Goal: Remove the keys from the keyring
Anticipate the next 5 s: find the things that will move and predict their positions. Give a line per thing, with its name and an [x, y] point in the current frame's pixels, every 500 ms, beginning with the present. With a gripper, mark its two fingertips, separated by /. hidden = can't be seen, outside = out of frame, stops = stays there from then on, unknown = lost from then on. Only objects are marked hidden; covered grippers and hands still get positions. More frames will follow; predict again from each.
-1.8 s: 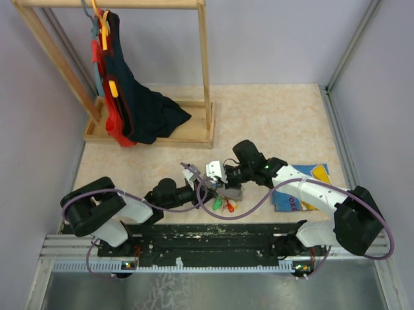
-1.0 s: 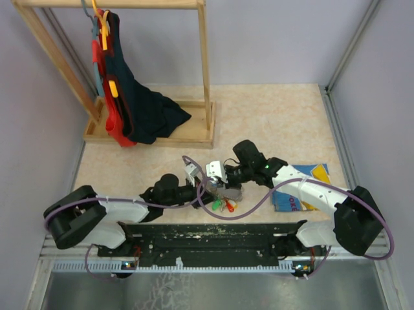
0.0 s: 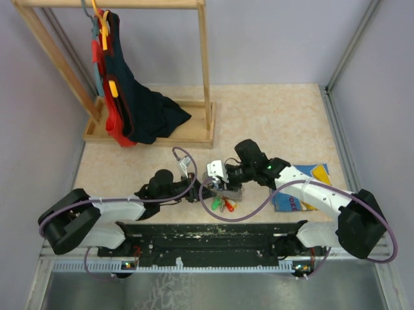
robot's left gripper: [215, 193]/[215, 193] [209, 195]/[209, 195] [207, 201]/[207, 201] [205, 203]/[207, 201] [204, 205]/[205, 204] [202, 206]/[204, 204] [198, 207]/[200, 204] [196, 208]/[198, 205] [195, 205]/[197, 202] [194, 201]/[196, 199] [193, 194]/[195, 193]
robot's right gripper: [217, 189]/[215, 180] [215, 189]/[213, 181] [212, 194]/[210, 184] [211, 202]/[208, 190] [210, 204]/[207, 192] [207, 202]/[203, 191] [205, 202]/[201, 192] [202, 204]/[198, 195] [198, 199]/[196, 195] stops

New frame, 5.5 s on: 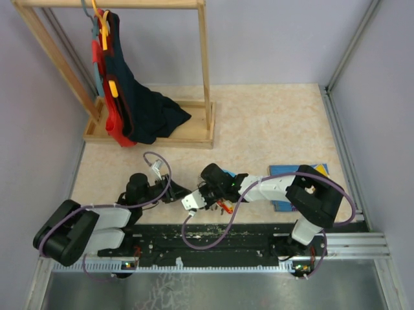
robot's left gripper: [188, 192]/[191, 191] [184, 193]/[187, 192] [179, 187]/[187, 188] [185, 185]/[189, 188] [192, 187]/[194, 191] [199, 191]/[200, 194] [204, 190]/[206, 195] [204, 187]/[205, 189] [206, 188]/[206, 189] stops
robot's right gripper: [202, 196]/[200, 193] [200, 196]/[198, 192] [199, 194]/[199, 194] [200, 185]/[200, 184] [201, 180]/[201, 180] [204, 180]/[204, 180] [205, 184]/[204, 183] stops

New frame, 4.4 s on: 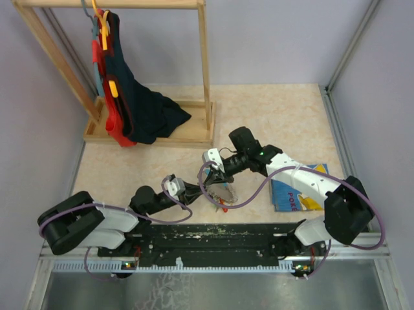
large keyring with blue handle and colour-tagged keys: [221, 191] [221, 191] [220, 190] [217, 190] [218, 191] [217, 192] [209, 191] stops
robot's left gripper: [207, 188]/[207, 190] [208, 187]/[208, 188] [208, 187]/[208, 187] [206, 188]/[206, 188] [206, 193]/[206, 193] [205, 189]/[205, 189] [205, 185]/[205, 185] [205, 186]/[205, 186] [207, 182]/[207, 182] stops
robot's right gripper: [204, 184]/[204, 183] [204, 184]/[204, 183] [205, 183]/[205, 183] [210, 183]/[210, 182] [212, 189]/[212, 189] [212, 189]/[212, 189] [211, 184]/[210, 184] [211, 183]/[211, 183] [212, 183]/[211, 182] [211, 179]/[211, 179] [212, 176]/[212, 176]

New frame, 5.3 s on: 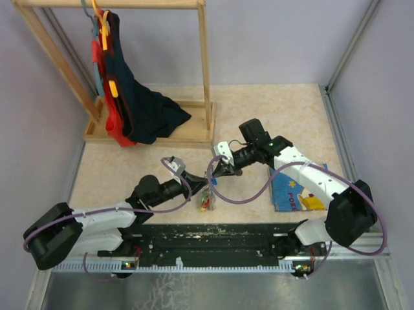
large keyring with blue handle and colour-tagged keys: [208, 190] [209, 189] [209, 188] [209, 187] [210, 186] [211, 185] [214, 186] [214, 188] [215, 187] [217, 187] [219, 186]
robot's left gripper: [209, 180]/[209, 180] [207, 179]/[207, 179] [206, 179]/[206, 179] [207, 178]/[207, 178] [208, 176]/[208, 176] [209, 175]/[209, 175] [208, 178]/[208, 179] [203, 184]/[205, 188] [204, 180]/[206, 185] [209, 172]/[210, 176] [212, 177]/[212, 180]

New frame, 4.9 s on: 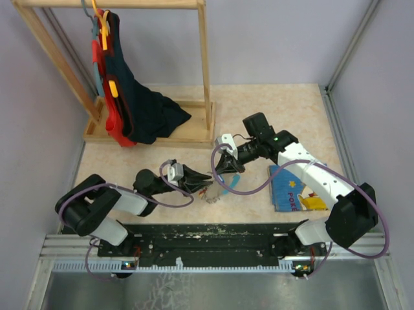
robot's left gripper: [212, 177]/[212, 181] [212, 176]/[212, 179] [212, 176]/[212, 179] [213, 176]/[213, 179] [214, 176]/[214, 180] [214, 178]/[214, 181] [215, 178]/[215, 180] [214, 179]/[214, 179] [219, 171]/[219, 171] stops

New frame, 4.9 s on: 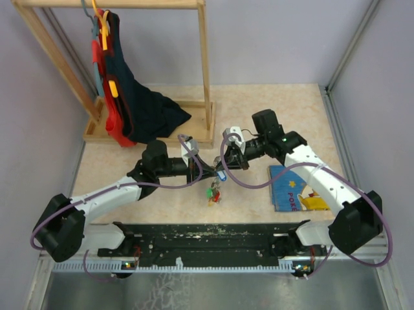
large keyring with blue handle and colour-tagged keys: [216, 181] [217, 183] [221, 182] [224, 182] [222, 183] [219, 182] [220, 181] [220, 184] stops

